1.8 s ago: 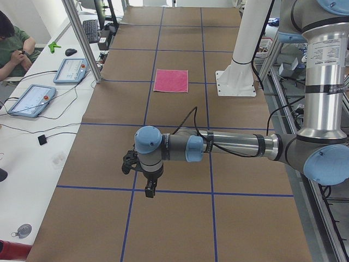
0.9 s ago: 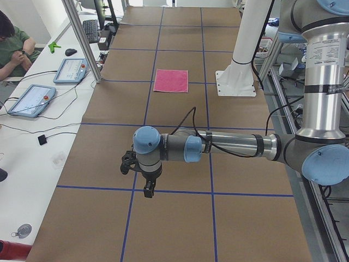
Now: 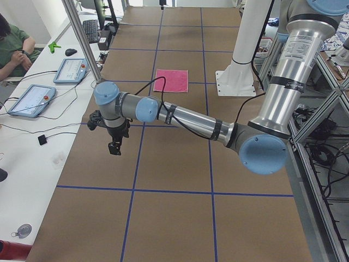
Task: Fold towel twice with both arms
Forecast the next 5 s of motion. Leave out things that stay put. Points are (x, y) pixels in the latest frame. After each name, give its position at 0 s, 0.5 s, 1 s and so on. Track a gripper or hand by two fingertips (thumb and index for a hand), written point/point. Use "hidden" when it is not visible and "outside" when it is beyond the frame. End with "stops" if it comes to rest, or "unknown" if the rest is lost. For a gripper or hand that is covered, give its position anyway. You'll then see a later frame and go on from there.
person's left-side hand: (22, 52)/(25, 56) outside outside outside outside (10, 51)/(12, 55) (9, 65)/(11, 70) (13, 73)/(15, 77) (34, 56)/(37, 60) (51, 45)/(54, 48) (58, 45)/(62, 49)
person's right-side hand: (20, 55)/(17, 59) outside outside outside outside (29, 41)/(35, 43) (32, 46)/(37, 48) (35, 50)/(39, 51) (39, 46)/(39, 49) (41, 45)/(39, 49) (38, 46)/(37, 51)
robot's left gripper: (122, 139)/(129, 124) (141, 108)/(146, 95) (158, 92)/(158, 79) (176, 87)/(175, 76) (182, 88)/(180, 78) (183, 90)/(182, 81) (183, 91)/(182, 82) (183, 91)/(182, 83) stops
robot's right gripper: (163, 14)/(165, 10) (160, 17)/(162, 14) (161, 26)/(163, 23) (163, 36)/(166, 33) (167, 43)/(170, 41) stops

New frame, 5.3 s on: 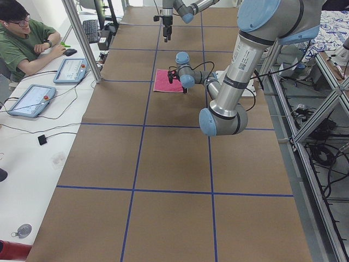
person's left-side hand: (62, 46)/(66, 49) (60, 46)/(63, 49) (57, 45)/(60, 50) (55, 45)/(58, 49) (53, 42)/(57, 47) (53, 42)/(57, 46) (53, 42)/(57, 46) (53, 42)/(57, 46) (50, 40)/(53, 44) (28, 28)/(26, 28) (26, 24)/(27, 24)
person's right-side hand: (37, 46)/(36, 52) (41, 49)/(40, 54) (45, 52)/(44, 57) (47, 54)/(46, 59) (46, 54)/(45, 59) (46, 54)/(45, 60) (46, 54)/(45, 60) (46, 54)/(45, 60) (46, 54)/(45, 60) (44, 55)/(45, 60) (40, 43)/(38, 45)
robot's left gripper: (185, 92)/(184, 85) (185, 92)/(184, 86) (185, 89)/(184, 87) (185, 86)/(185, 86) stops
robot's right gripper: (167, 44)/(170, 42) (167, 44)/(170, 42) (167, 44)/(170, 42) (169, 46)/(172, 44) (174, 57)/(177, 54) (178, 65)/(182, 62) (181, 69)/(185, 66) (184, 71)/(188, 67) (186, 72)/(189, 68) stops

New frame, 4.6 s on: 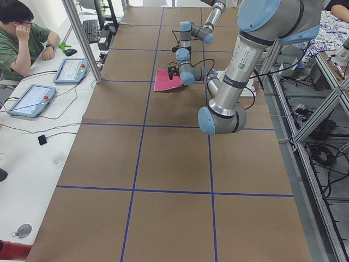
pink and grey towel: (171, 80) (171, 80) (171, 80) (171, 78) (170, 78) (167, 79) (165, 80) (164, 80) stops
person's left-side hand: (23, 26)/(20, 25) (27, 23)/(29, 24) (30, 21)/(37, 23) (28, 20)/(35, 22) (27, 20)/(34, 22) (27, 21)/(34, 23) (27, 22)/(34, 24) (28, 23)/(34, 25) (31, 25)/(37, 28) (36, 29)/(41, 31) (41, 32)/(46, 35)
person's right-side hand: (44, 56)/(45, 60) (38, 40)/(36, 40) (34, 26)/(29, 23) (32, 24)/(26, 21) (31, 22)/(25, 19) (31, 20)/(26, 16) (32, 17)/(28, 13) (40, 29)/(40, 29) (47, 38)/(51, 43) (49, 39)/(54, 44) (51, 41)/(57, 45)
robot's left gripper: (184, 85)/(184, 85) (184, 85)/(184, 85) (184, 85)/(184, 85) (185, 82)/(185, 82) (185, 79)/(185, 79) (178, 79)/(178, 78) (172, 81)/(172, 80) (169, 83)/(169, 82) (166, 84)/(166, 84) stops
robot's right gripper: (187, 73)/(189, 70) (187, 73)/(189, 71) (187, 72)/(187, 72) (186, 70)/(186, 70) (184, 65)/(184, 65) (176, 63)/(176, 62) (170, 66)/(170, 66) (167, 65)/(167, 65) stops

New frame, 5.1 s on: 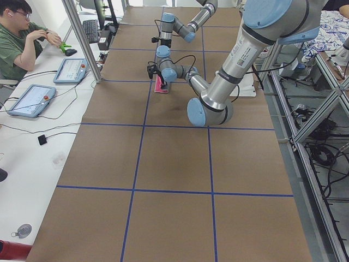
pink and grey towel: (162, 81) (162, 81) (162, 81) (161, 81) (161, 81) (161, 81) (161, 81) (161, 81) (161, 81) (161, 81) (162, 74)
robot's left gripper: (164, 85)/(164, 84) (164, 87)/(162, 79) (162, 87)/(160, 76) (158, 86)/(155, 76) (156, 87)/(153, 76) (156, 87)/(153, 77) (156, 88)/(153, 77) (157, 89)/(154, 78) stops
robot's right gripper: (165, 67)/(165, 67) (163, 66)/(166, 65) (161, 65)/(166, 63) (164, 68)/(169, 65) (166, 70)/(173, 67) (168, 71)/(174, 69) (167, 71)/(173, 68) (167, 71)/(173, 69) (168, 72)/(172, 70) (169, 71)/(169, 71) (162, 61)/(162, 61)

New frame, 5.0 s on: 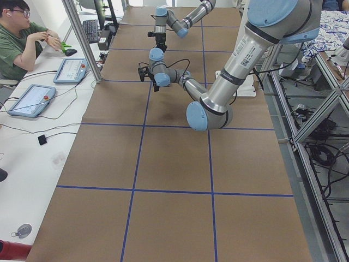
pink and grey towel: (162, 74) (166, 75) (170, 77) (173, 79) (175, 81) (177, 84) stops
person's left-side hand: (43, 35)/(48, 38) (42, 35)/(47, 39) (41, 35)/(46, 39) (44, 38)/(48, 42) (49, 42)/(52, 46) (54, 46)/(57, 50) stops
person's right-side hand: (52, 43)/(58, 49) (50, 49)/(55, 54) (47, 54)/(52, 59) (47, 57)/(51, 62) stops
robot's left gripper: (156, 91)/(153, 80) (155, 91)/(153, 80) (154, 91)/(152, 80) (153, 91)/(150, 80) (153, 90)/(150, 79) (154, 89)/(152, 78) (165, 89)/(162, 77) (182, 88)/(178, 78) (188, 90)/(184, 79) (191, 92)/(187, 82) (193, 92)/(189, 83)
robot's right gripper: (161, 61)/(161, 61) (167, 59)/(167, 59) (183, 67)/(183, 67) (184, 72)/(184, 72) (180, 73)/(183, 73) (172, 68)/(179, 67) (160, 60)/(169, 60) (153, 54)/(162, 54) stops

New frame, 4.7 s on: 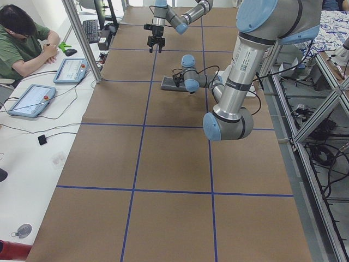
pink and grey towel: (178, 84) (178, 84) (178, 84) (178, 83) (178, 82) (173, 85) (170, 87) (169, 88) (168, 89) stops
robot's left gripper: (192, 93)/(188, 83) (193, 91)/(190, 84) (193, 88)/(192, 85) (195, 78)/(195, 78) (185, 74)/(185, 74) (171, 79)/(171, 78) (165, 87)/(165, 87) (163, 90)/(163, 89) (163, 91)/(160, 85) (160, 90)/(154, 80) (155, 89)/(149, 78)

